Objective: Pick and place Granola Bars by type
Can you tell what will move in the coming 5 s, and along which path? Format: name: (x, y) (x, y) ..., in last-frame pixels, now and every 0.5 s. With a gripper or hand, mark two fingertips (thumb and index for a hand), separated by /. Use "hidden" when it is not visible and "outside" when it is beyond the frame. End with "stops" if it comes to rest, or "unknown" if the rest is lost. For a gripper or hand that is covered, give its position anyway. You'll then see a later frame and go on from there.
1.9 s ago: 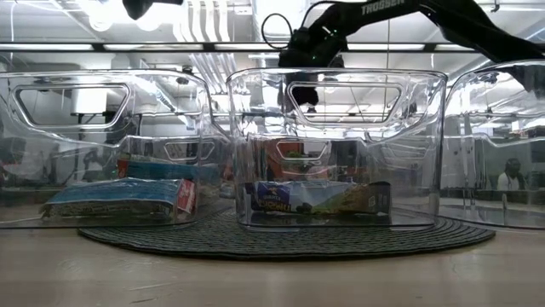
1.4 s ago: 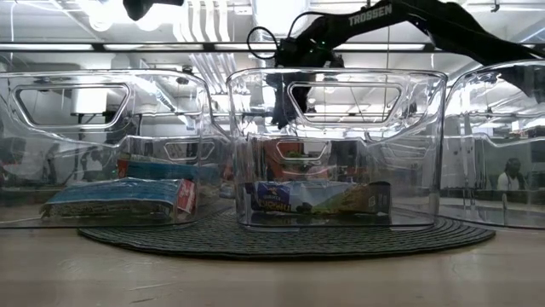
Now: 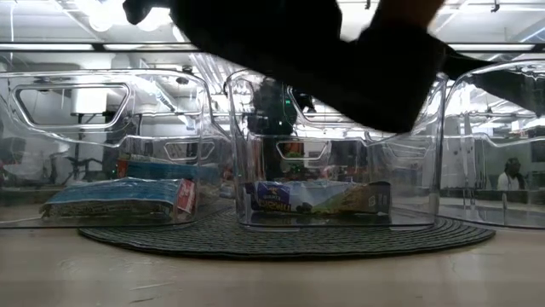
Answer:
operator's hand: (381, 107)/(264, 43) (421, 152)/(336, 90) (451, 155)/(362, 98) (425, 152)/(341, 93) (402, 140)/(325, 81) (396, 112)/(328, 55) outside outside outside outside (351, 43)/(298, 4)
robot's right gripper: (253, 174)/(257, 176) (259, 182)/(263, 183) (266, 185)/(269, 186) (266, 185)/(266, 185) (264, 184)/(264, 184) (262, 174)/(263, 174) (246, 130)/(250, 135) (226, 71)/(233, 81) (218, 104)/(225, 114) (238, 149)/(243, 154) (253, 166)/(254, 166)

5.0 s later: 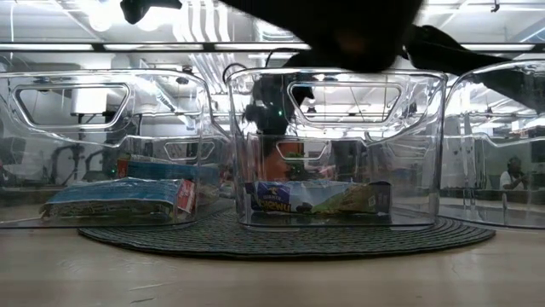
operator's hand: (351, 43)/(298, 4) (412, 139)/(336, 81) (434, 162)/(348, 102) (439, 179)/(349, 113) outside outside (496, 94)/(341, 68) outside outside outside outside
robot's right gripper: (253, 166)/(254, 166) (265, 184)/(266, 183) (268, 188)/(269, 187) (267, 191)/(268, 190) (268, 197)/(268, 197) (268, 197)/(268, 197) (270, 183)/(270, 183) (268, 164)/(268, 164) (271, 166)/(271, 166) (280, 169)/(280, 169) (267, 166)/(268, 166)

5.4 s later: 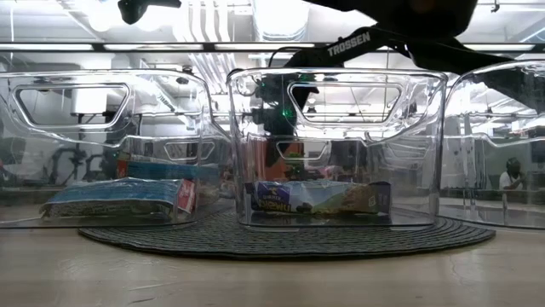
operator's hand: (423, 6)/(341, 0) (418, 89)/(341, 44) (419, 140)/(344, 76) (438, 149)/(360, 87) (500, 203)/(403, 128) (483, 200)/(391, 124) (494, 205)/(385, 124) (514, 211)/(382, 124) (533, 215)/(375, 124) (532, 182)/(355, 122) (524, 127)/(352, 103)
robot's right gripper: (266, 166)/(268, 165) (261, 172)/(264, 174) (263, 181)/(265, 182) (265, 181)/(267, 182) (272, 191)/(274, 193) (270, 190)/(271, 192) (267, 189)/(269, 191) (265, 187)/(267, 190) (267, 188)/(267, 190) (270, 190)/(270, 190) (267, 182)/(267, 182)

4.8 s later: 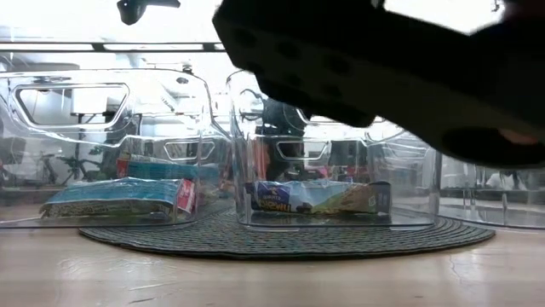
operator's hand: (519, 138)/(349, 109) (533, 104)/(358, 92) (492, 118)/(339, 124) (463, 130)/(326, 151) outside outside outside outside outside outside outside
robot's left gripper: (181, 8)/(181, 8) (181, 8)/(181, 8) (181, 8)/(181, 8) (182, 8)/(182, 8) (186, 4)/(186, 4) outside outside outside outside outside (216, 11)/outside
robot's right gripper: (266, 183)/(266, 183) (271, 183)/(271, 183) (249, 167)/(249, 167) (248, 177)/(248, 177) (243, 148)/(243, 148) (249, 61)/(249, 61) outside outside outside outside outside

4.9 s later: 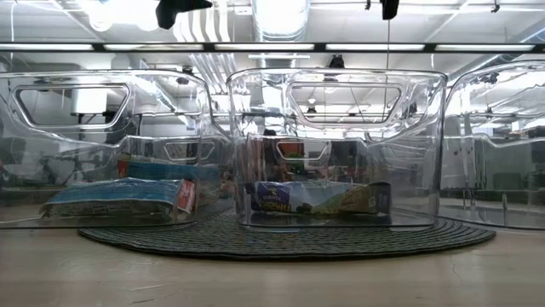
robot's left gripper: (214, 6)/outside (232, 52)/(236, 45) (241, 126)/(247, 123) (239, 167)/(244, 165) (236, 187)/(241, 186) (231, 195)/(237, 195) (232, 195)/(233, 195) (234, 160)/(235, 159) (253, 53)/(254, 52) (256, 8)/(256, 7) (266, 14)/(267, 13)

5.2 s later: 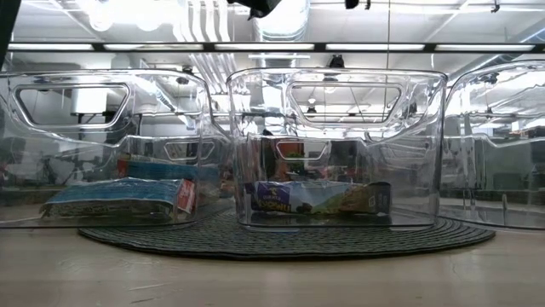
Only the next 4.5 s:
blue-wrapped granola bar: hidden hidden hidden hidden hidden hidden hidden hidden (283, 9) (284, 36)
robot's left gripper: (266, 13)/(266, 12) (264, 13)/(264, 12) (262, 13)/(262, 13) (265, 9)/(265, 9) outside outside outside outside outside outside
robot's right gripper: outside outside outside outside outside outside outside outside outside (286, 23)/(286, 25)

